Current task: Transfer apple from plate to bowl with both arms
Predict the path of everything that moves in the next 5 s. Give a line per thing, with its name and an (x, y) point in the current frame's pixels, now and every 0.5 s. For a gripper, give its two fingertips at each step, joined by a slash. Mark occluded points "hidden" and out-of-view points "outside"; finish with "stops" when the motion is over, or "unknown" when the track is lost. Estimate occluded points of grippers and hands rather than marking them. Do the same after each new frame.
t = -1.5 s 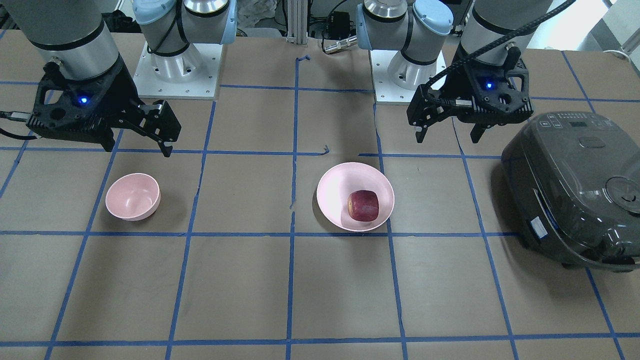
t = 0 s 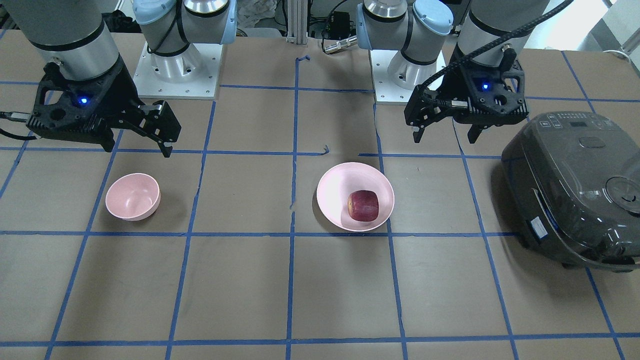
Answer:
red apple: (363, 205) (363, 205) (363, 205) (363, 205) (363, 205) (363, 205) (363, 205) (363, 205) (363, 205) (353, 202) (342, 198)
small pink bowl: (133, 196) (133, 196) (133, 196) (133, 196) (133, 196) (133, 196) (132, 194) (149, 197) (177, 205) (200, 201) (222, 196)
robot's left gripper: (465, 142)/(416, 141) (464, 143)/(415, 143) (460, 148)/(412, 148) (430, 184)/(388, 183) (399, 211)/(364, 211) (387, 210)/(353, 212) (382, 208)/(348, 210) (377, 204)/(344, 205) (376, 203)/(344, 204) (374, 204)/(350, 204) (366, 198)/(340, 198)
robot's right gripper: (167, 152)/(114, 147) (167, 152)/(114, 147) (167, 152)/(114, 147) (145, 158)/(93, 153) (103, 179)/(57, 177) (119, 189)/(82, 190) (117, 195)/(108, 195) (110, 200)/(108, 200) (167, 204)/(165, 204) (217, 191)/(215, 191) (221, 196)/(206, 197)

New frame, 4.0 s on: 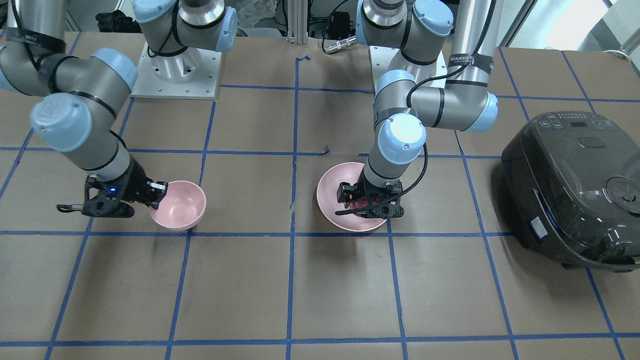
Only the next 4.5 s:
red apple: (363, 205) (352, 201) (341, 198) (321, 193) (268, 186) (244, 186) (242, 191) stops
small pink bowl: (179, 205) (201, 200) (224, 196) (241, 192) stops
robot's left gripper: (376, 203)/(344, 204) (374, 203)/(350, 204) (364, 198)/(338, 198) (326, 189)/(299, 190) (277, 176)/(251, 179) (249, 183)/(223, 187) (252, 186)/(226, 190) (260, 186)/(224, 190) (288, 180)/(249, 180) (374, 163)/(330, 160)
robot's right gripper: (170, 203)/(169, 203) (218, 191)/(216, 191) (221, 197)/(203, 198) (182, 188)/(136, 188) (146, 149)/(93, 145) (166, 149)/(114, 143) (172, 154)/(119, 146) (167, 148)/(113, 140) (169, 150)/(115, 142) (172, 150)/(118, 144)

